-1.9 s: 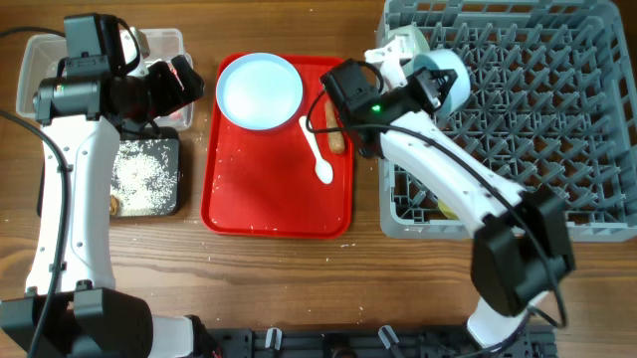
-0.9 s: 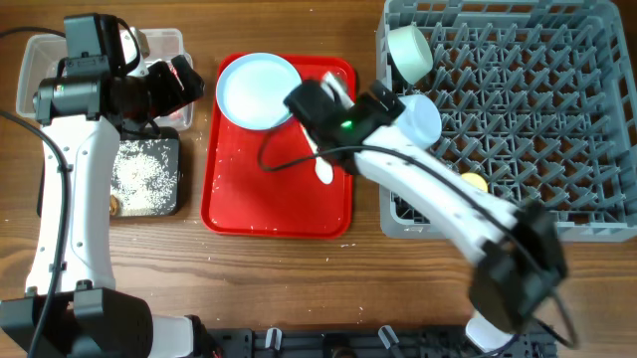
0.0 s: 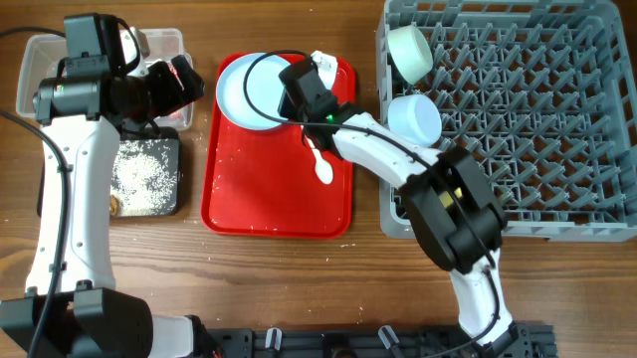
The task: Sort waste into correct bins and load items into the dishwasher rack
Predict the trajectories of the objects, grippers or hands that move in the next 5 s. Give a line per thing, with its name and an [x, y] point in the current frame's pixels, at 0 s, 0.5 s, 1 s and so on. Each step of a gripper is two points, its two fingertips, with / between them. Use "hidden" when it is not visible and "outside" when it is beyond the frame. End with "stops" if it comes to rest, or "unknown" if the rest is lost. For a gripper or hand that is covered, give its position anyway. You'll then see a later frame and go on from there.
light blue plate: [259, 92] [256, 96] [265, 113] [354, 42] [480, 74] [476, 78] [473, 83] stops
white plastic spoon: [317, 152] [317, 152] [317, 153] [317, 153] [317, 153] [317, 153] [317, 153] [317, 153] [316, 156] [314, 161] [311, 167]
robot's right gripper: [289, 90]/[310, 95] [301, 101]/[301, 101] [308, 106]/[308, 106] [423, 27]/[423, 27] [535, 36]/[535, 36] [472, 52]/[500, 39] [423, 46]/[480, 34] [304, 128]/[349, 122] [304, 169]/[328, 165] [314, 167]/[332, 164] [314, 171]/[314, 171]

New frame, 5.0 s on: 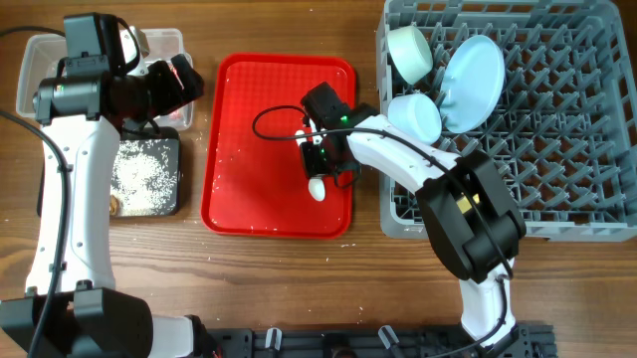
white plastic spoon: [311, 167] [283, 179] hidden [280, 179] [277, 178] [327, 134] hidden [434, 171] stops
robot's left gripper: [157, 106]/[202, 81] [157, 106]/[202, 81] [157, 106]/[202, 81] [157, 106]/[202, 81] [157, 106]/[202, 81] [157, 106]/[202, 81] [157, 106]/[202, 81] [157, 106]/[202, 81] [157, 103]/[201, 79] [189, 75]/[234, 56] [307, 104]/[349, 104]
robot's right gripper: [314, 171]/[314, 171] [298, 176]/[321, 173] [272, 195]/[287, 194] [274, 178]/[288, 178] [273, 175]/[274, 175] [330, 121]/[332, 121] [488, 152]/[489, 153] [463, 121]/[493, 156] [427, 115]/[478, 130] [497, 124]/[558, 146] [490, 135]/[551, 157]

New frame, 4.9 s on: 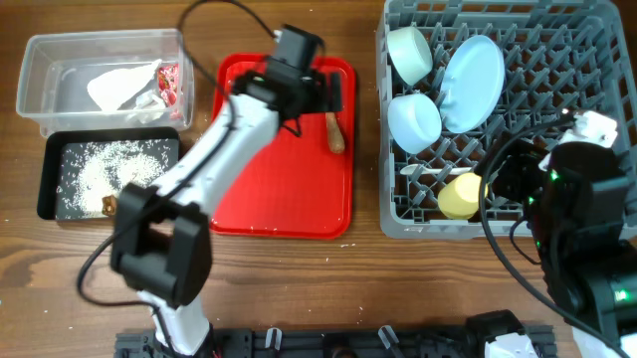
carrot: [334, 128] [333, 129] [319, 124] [239, 115] [128, 132] [126, 160] stops
robot's left gripper: [292, 94]/[338, 92] [316, 122]/[341, 122] [331, 123]/[333, 123] [234, 82]/[235, 81] [102, 145]/[103, 142] [117, 168]/[121, 146] [82, 161]/[94, 109] stops
robot's right gripper: [495, 132]/[557, 155] [480, 138]/[540, 158] [474, 139]/[533, 158] [474, 137]/[533, 156] [466, 133]/[524, 151] [452, 129]/[509, 143] [460, 90]/[526, 91] [462, 106]/[528, 105] [492, 132]/[557, 137] [470, 175]/[525, 177] [461, 180]/[513, 182]

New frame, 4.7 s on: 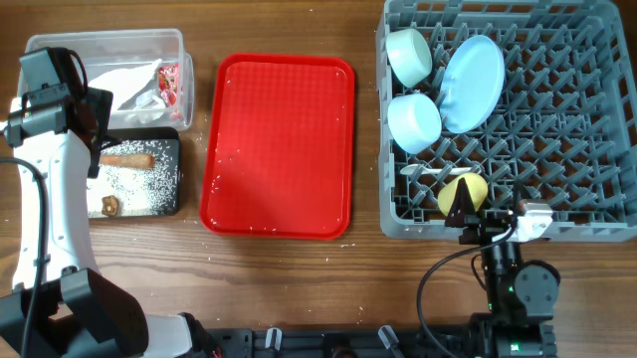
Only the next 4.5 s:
robot's left gripper: [82, 161]/[94, 109] [82, 161]/[94, 109] [82, 161]/[94, 109] [83, 161]/[94, 109] [98, 133]/[117, 80] [139, 169]/[189, 155] [148, 190]/[199, 183] [155, 193]/[205, 187] stops

